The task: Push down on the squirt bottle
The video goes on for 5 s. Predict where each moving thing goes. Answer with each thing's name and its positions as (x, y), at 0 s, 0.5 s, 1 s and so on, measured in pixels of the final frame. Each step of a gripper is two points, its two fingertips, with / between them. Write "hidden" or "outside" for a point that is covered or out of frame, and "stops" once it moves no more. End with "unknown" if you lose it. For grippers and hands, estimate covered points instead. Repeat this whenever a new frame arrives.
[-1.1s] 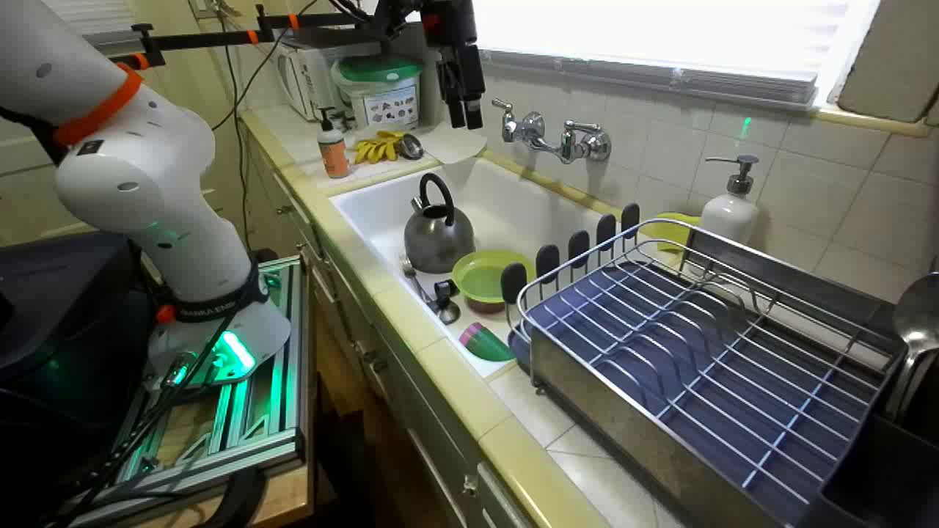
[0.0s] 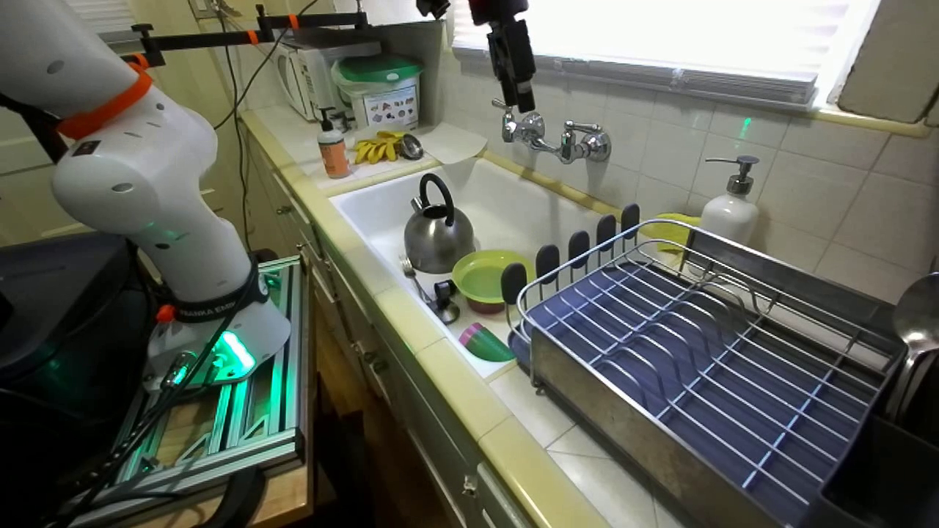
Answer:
gripper: (529, 111)/(514, 106) (609, 84)/(589, 77) (623, 83)/(605, 74) (711, 87)/(696, 79) (746, 114)/(745, 114) (757, 136)/(757, 136) (754, 147)/(754, 147) (757, 154)/(756, 154) stops

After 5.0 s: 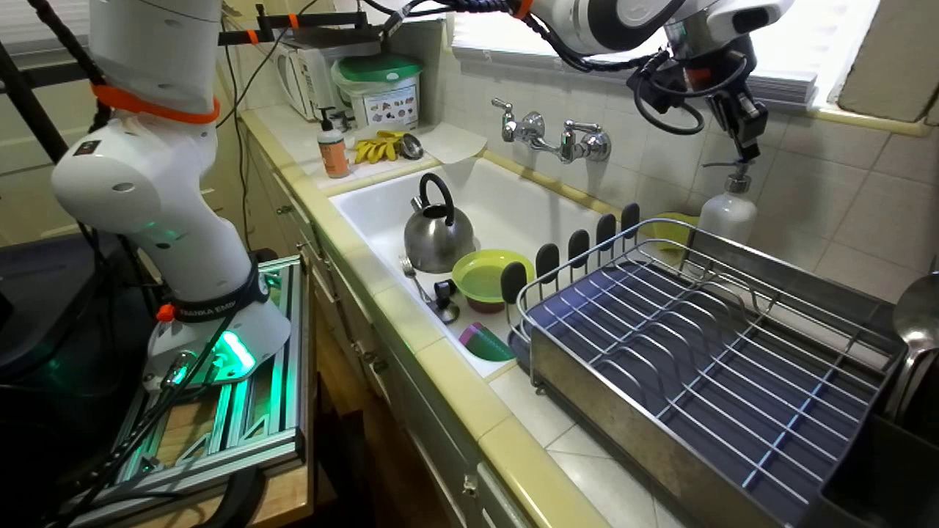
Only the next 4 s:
gripper: (751, 158)/(751, 158) (754, 161)/(753, 161) (753, 164)/(753, 163) (753, 163)/(753, 163) (756, 162)/(756, 162) (760, 158)/(759, 158) (766, 151)/(762, 147) (690, 114)/(674, 102) (587, 109)/(563, 97)

